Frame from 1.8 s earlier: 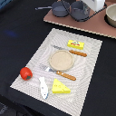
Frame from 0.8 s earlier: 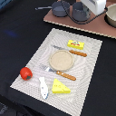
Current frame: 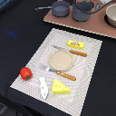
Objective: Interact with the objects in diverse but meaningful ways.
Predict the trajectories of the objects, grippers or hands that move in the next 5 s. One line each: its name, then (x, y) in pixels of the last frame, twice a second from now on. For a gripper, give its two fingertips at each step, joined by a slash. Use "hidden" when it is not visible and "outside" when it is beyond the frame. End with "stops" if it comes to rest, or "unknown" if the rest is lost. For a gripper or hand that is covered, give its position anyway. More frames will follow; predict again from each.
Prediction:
gripper: (98, 7)/outside outside (104, 4)/outside (98, 16)/(93, 7) (88, 29)/(91, 18) (82, 41)/(86, 31) (78, 48)/(83, 38) (78, 49)/(82, 39) (78, 49)/(82, 39) (79, 47)/(81, 42) (81, 45)/(82, 41)

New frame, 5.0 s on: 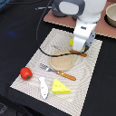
yellow butter box: (77, 44) (78, 31) (78, 17) (75, 10) (67, 13) (58, 22) (49, 32) (44, 37) (45, 38) stops
gripper: (81, 45)/(82, 41) (91, 32)/(92, 28) (90, 13)/(91, 9) (81, 6)/(82, 3) (72, 11)/(73, 8) (62, 23)/(64, 19) (52, 32)/(54, 29) (43, 38)/(45, 34) (46, 35)/(50, 29) (49, 31)/(54, 23) (46, 24)/(54, 16)

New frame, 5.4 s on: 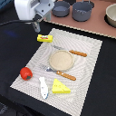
red toy tomato: (26, 74) (26, 74) (26, 74) (26, 74) (26, 74) (26, 74) (26, 74) (27, 74) (27, 73) (29, 73) (33, 75)
gripper: (39, 27)/(48, 17) (29, 38)/(40, 28) (22, 51)/(35, 40) (16, 65)/(32, 53) (12, 71)/(29, 61) (11, 70)/(30, 64) (16, 71)/(34, 65) (19, 72)/(37, 66) (20, 75)/(37, 69) (24, 75)/(34, 72) (27, 77)/(38, 73)

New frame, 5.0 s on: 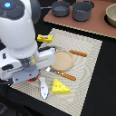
red toy tomato: (33, 75) (43, 68) (55, 60) (59, 56) (61, 56) (61, 56) (61, 57) (60, 58) (58, 59) (57, 60) (56, 60)
gripper: (27, 77)/(38, 73) (38, 70)/(49, 65) (50, 62)/(59, 57) (55, 59)/(63, 54) (56, 58)/(64, 54) (57, 58)/(65, 54) (56, 59)/(68, 52) (55, 56)/(70, 47) (49, 55)/(65, 47) (34, 67)/(53, 59) (25, 76)/(44, 69)

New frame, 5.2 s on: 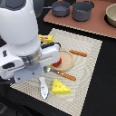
white toy fish: (44, 88) (44, 88) (44, 88) (44, 88) (43, 89) (42, 92) (42, 93) (47, 93) (55, 76) (71, 40) hidden
gripper: (26, 77)/(45, 70) (31, 80)/(49, 73) (30, 84)/(47, 77) (28, 87)/(46, 81) (31, 87)/(43, 82) (35, 85)/(39, 83) (35, 85)/(39, 83) (39, 84)/(44, 82) (42, 70)/(49, 67) (56, 35)/(63, 32) outside

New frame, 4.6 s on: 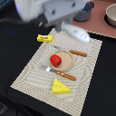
white toy fish: (74, 32) hidden hidden hidden hidden hidden (86, 5) (85, 5) (84, 8) (83, 10) (83, 11)
gripper: (60, 27)/(67, 24) outside outside outside outside outside (89, 1)/outside (87, 1)/outside (85, 3)/(83, 1) (86, 5)/(82, 2) outside

